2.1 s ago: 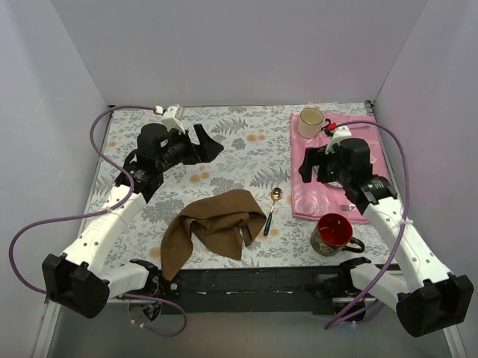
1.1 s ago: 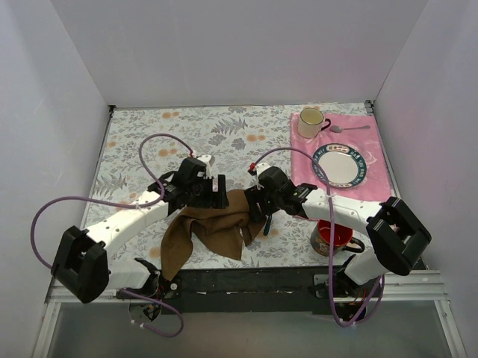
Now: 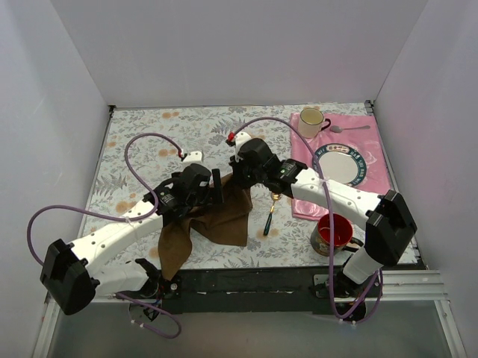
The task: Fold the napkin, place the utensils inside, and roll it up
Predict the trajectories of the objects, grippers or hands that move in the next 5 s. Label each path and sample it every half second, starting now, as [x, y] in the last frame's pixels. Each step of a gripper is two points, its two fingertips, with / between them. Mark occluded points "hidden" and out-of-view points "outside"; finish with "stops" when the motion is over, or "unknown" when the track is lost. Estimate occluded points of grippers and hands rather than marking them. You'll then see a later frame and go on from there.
brown cloth napkin: [208, 221] [210, 198] [200, 160] [215, 200] [215, 201] [214, 202] [214, 200] [214, 176] [203, 184] [201, 196] [201, 196]
robot's left gripper: [194, 194]/[220, 192] [191, 186]/[198, 185] [173, 129]/[175, 129] [166, 173]/[194, 169] [188, 170]/[214, 166] [205, 164]/[227, 161] [203, 162]/[225, 159] [189, 157]/[211, 150] [161, 158]/[185, 142] [175, 202]/[199, 189] [164, 194]/[185, 182]
robot's right gripper: [233, 180]/[233, 180] [226, 160]/[226, 160] [227, 119]/[227, 119] [230, 226]/[241, 214] [230, 191]/[243, 186] [238, 192]/[248, 188] [240, 198]/[240, 198] [220, 147]/[220, 147] [201, 222]/[207, 218] [222, 170]/[237, 165] [223, 174]/[235, 175]

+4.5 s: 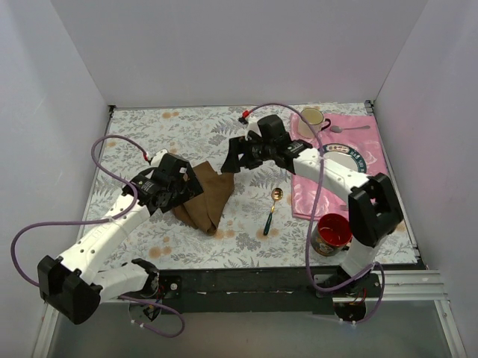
brown cloth napkin: [201, 196] [201, 196] [199, 190] [188, 96] [198, 153] [202, 180] [202, 180] [202, 181] [199, 181] [198, 173] [196, 167]
robot's left gripper: [175, 202]/[199, 189] [164, 194]/[185, 182] [176, 179]/[177, 178] [152, 70]/[153, 69] [132, 174]/[151, 152] [182, 182]/[197, 179] [183, 185]/[194, 183] [186, 188]/[194, 186] [185, 187]/[187, 187] [148, 176]/[149, 175] [105, 188]/[113, 172]
robot's right gripper: [222, 170]/[237, 165] [223, 174]/[235, 175] [224, 171]/[224, 171] [228, 97]/[228, 97] [225, 214]/[237, 211] [218, 187]/[230, 183] [225, 188]/[234, 186] [231, 192]/[239, 191] [234, 189]/[241, 188] [241, 172]/[243, 172] [248, 147]/[259, 145]

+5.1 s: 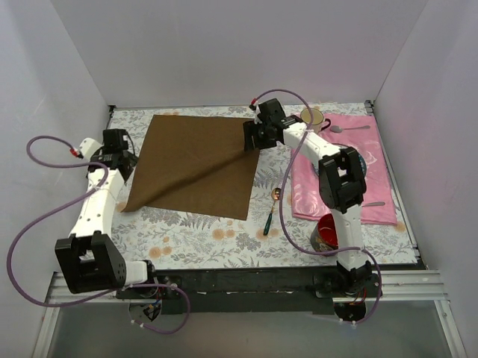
robot's left gripper: [115, 185]/[127, 166] [165, 158]/[178, 147] [171, 160]/[184, 148] [168, 160]/[181, 147] [160, 166]/[175, 153] [124, 208]/[133, 190] [123, 225]/[128, 211] [123, 223]/[128, 212] [122, 221]/[129, 209] [125, 224]/[134, 210] [126, 224]/[132, 214]
robot's right gripper: [244, 150]/[258, 148] [215, 190]/[222, 186] [228, 205]/[235, 201] [247, 207]/[254, 203] [238, 204]/[249, 199] [241, 212]/[246, 209] [243, 195]/[251, 191] [253, 186]/[261, 183] stops

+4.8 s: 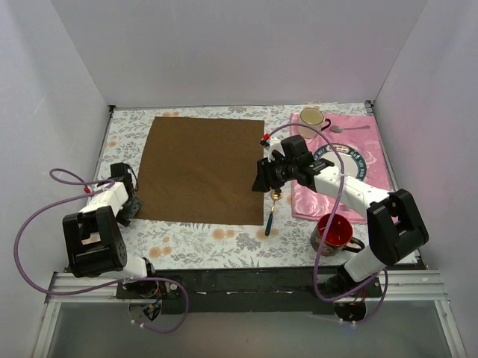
brown cloth napkin: [202, 172] [200, 172] [197, 173] [200, 171] [209, 166] [215, 162] [219, 161] [221, 160] stops
robot's left gripper: [126, 225]/[133, 214] [126, 219]/[128, 214] [119, 214]/[120, 213] [132, 185]/[133, 184] [182, 143]/[183, 143] [221, 134]/[222, 134] [238, 124]/[240, 124] [244, 120]/[245, 120] [247, 119]/[248, 119] [249, 116]/[250, 116] [251, 116]/[252, 116]
robot's right gripper: [252, 188]/[259, 184] [253, 186]/[260, 182] [253, 186]/[259, 183] [253, 187]/[260, 183] [264, 182]/[272, 179] [277, 175]/[286, 173] [279, 176]/[288, 174] [279, 176]/[288, 174] [278, 177]/[287, 176] stops

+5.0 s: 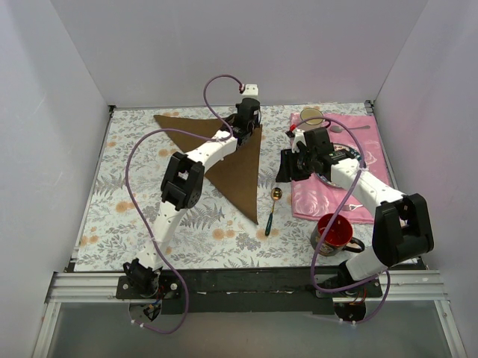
robot's left gripper: [251, 116]/[252, 116] [246, 121]/[259, 121] [189, 101]/[196, 97] [188, 123]/[193, 118] [187, 116]/[192, 112] [180, 119]/[182, 116] [170, 117]/[172, 115] [164, 118]/[168, 114] [161, 111]/[164, 107] [159, 119]/[162, 116] [191, 122]/[196, 118]
robot's right gripper: [276, 179]/[285, 178] [263, 188]/[273, 185] [247, 201]/[259, 198] [247, 214]/[254, 213] [250, 223]/[252, 223] [248, 223]/[254, 222] [251, 224]/[251, 224] [251, 227]/[255, 226] [239, 199]/[247, 196] [246, 218]/[249, 217] [225, 197]/[230, 195]

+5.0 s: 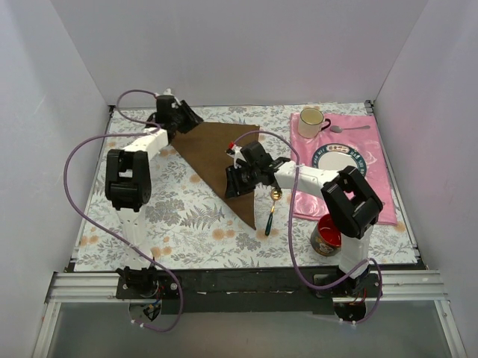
gold spoon with green handle: [273, 210] [273, 210] [273, 210] [273, 210] [273, 210] [273, 210] [273, 210] [273, 210] [273, 210] [273, 210] [254, 174]
robot's left gripper: [197, 124]/[202, 120] [200, 152]/[204, 149] [191, 142]/[195, 139] [189, 155]/[191, 153] [187, 155]/[189, 152] [177, 146]/[179, 143] [175, 143]/[185, 134] [208, 149]/[224, 141] [200, 164]/[215, 157] [199, 164]/[215, 157] [187, 157]/[207, 147]
robot's right gripper: [225, 198]/[230, 196] [238, 218]/[242, 217] [227, 202]/[233, 200] [207, 170]/[209, 169] [207, 180]/[208, 180] [206, 185]/[207, 185] [212, 178]/[223, 176] [262, 212]/[275, 212] [267, 218]/[274, 219] [271, 222]/[273, 222] [262, 187]/[262, 187]

